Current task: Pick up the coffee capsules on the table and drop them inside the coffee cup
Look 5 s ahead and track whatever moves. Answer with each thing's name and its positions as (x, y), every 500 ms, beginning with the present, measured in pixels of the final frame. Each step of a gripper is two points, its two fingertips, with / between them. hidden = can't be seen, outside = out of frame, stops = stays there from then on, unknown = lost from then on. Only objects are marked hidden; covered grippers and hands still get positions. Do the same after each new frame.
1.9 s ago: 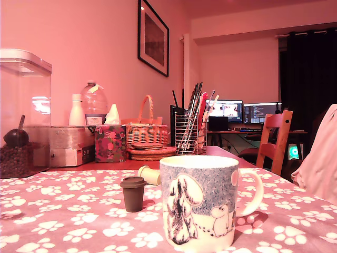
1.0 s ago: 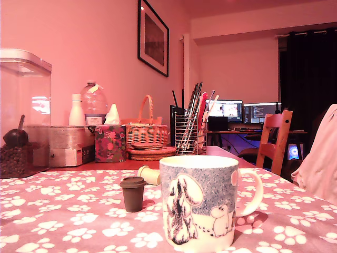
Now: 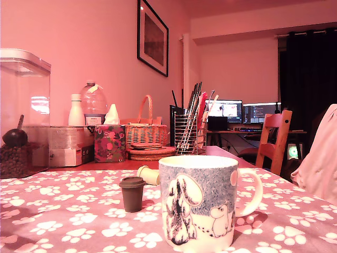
dark brown coffee capsule: (133, 194) (133, 194) (133, 194) (133, 194) (133, 194) (133, 194) (133, 194) (137, 194) (157, 192) (160, 192) (160, 192)
gripper: outside (21, 150)/(28, 149) (34, 154)/(54, 152) (55, 167)/(74, 168) (75, 183)/(95, 185) (107, 196)/(127, 200) (119, 195)/(138, 199) (125, 199)/(137, 201) (128, 200)/(133, 201) (124, 201)/(131, 203) (139, 173)/(159, 175)

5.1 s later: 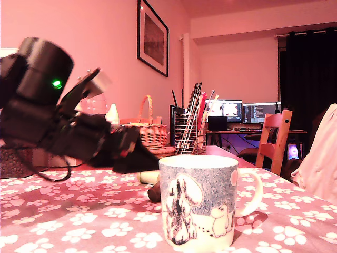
dark brown coffee capsule: (160, 192) (160, 192) (160, 192) (157, 190) (157, 191) (155, 160) (153, 129) (154, 113) (177, 123) (185, 123) (190, 123)
gripper: (142, 165)/(163, 167) (152, 172)/(172, 173) (153, 191)/(169, 192) (156, 192)/(165, 192) (157, 193)/(165, 193) (156, 162)/(164, 161) (150, 135)/(158, 131) (148, 127)/(154, 122) (177, 132)/(184, 127) (181, 138)/(189, 134) (187, 127)/(196, 123)

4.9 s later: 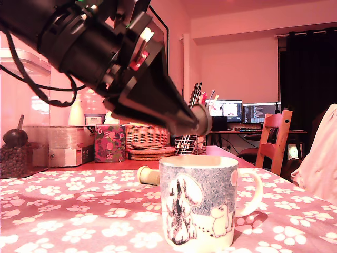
dark brown coffee capsule: (190, 121) (189, 139) (196, 153) (197, 154) hidden hidden hidden hidden hidden hidden hidden
gripper: (187, 126)/(197, 122) (185, 146)/(195, 141) (193, 162)/(204, 158) (193, 161)/(204, 158) (190, 162)/(210, 156) (194, 150)/(200, 148) (195, 95)/(195, 94) (129, 93)/(130, 93) (96, 110)/(96, 110) (94, 110)/(99, 109) (92, 126)/(113, 121)

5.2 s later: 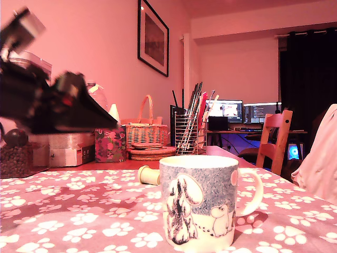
cream coffee capsule: (150, 176) (150, 176) (150, 176) (150, 176) (150, 176) (150, 176) (149, 175) (145, 175) (144, 174) (143, 167) (143, 159)
gripper: (93, 131)/(120, 125) (101, 138)/(128, 135) (113, 149)/(140, 147) (127, 158)/(154, 156) (137, 162)/(163, 160) (141, 175)/(168, 173) (138, 181)/(164, 179) (142, 181)/(159, 181) (142, 180)/(158, 179) (142, 163)/(158, 162) (141, 163)/(157, 162)

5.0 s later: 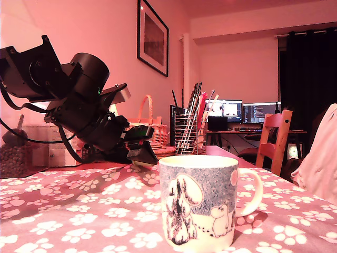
cream coffee capsule: (143, 159) (142, 162) (142, 162) (143, 160) (144, 164) (146, 177) (146, 177) (146, 177) (149, 176) (153, 175) (155, 175)
gripper: (141, 163)/(157, 162) (139, 168)/(155, 167) (140, 168)/(155, 167) (141, 164)/(157, 164) (142, 163)/(160, 163) (138, 168)/(156, 169) (140, 176)/(157, 176) (142, 181)/(160, 182) (142, 181)/(159, 182) (144, 181)/(158, 182) (141, 182)/(167, 178)

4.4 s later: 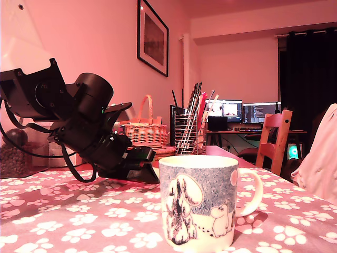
cream coffee capsule: (153, 175) (155, 175) (157, 175) (159, 175) (160, 174) (159, 175) (159, 175) (158, 172) (158, 169) (156, 156) (153, 137)
gripper: (144, 180)/(159, 181) (141, 182)/(166, 179) (154, 177)/(180, 172) (147, 176)/(174, 172) (156, 177)/(183, 173) (154, 177)/(182, 174) (155, 181)/(178, 178) (157, 180)/(176, 178) (159, 181)/(177, 180) (152, 159)/(169, 158) (143, 130)/(159, 127)

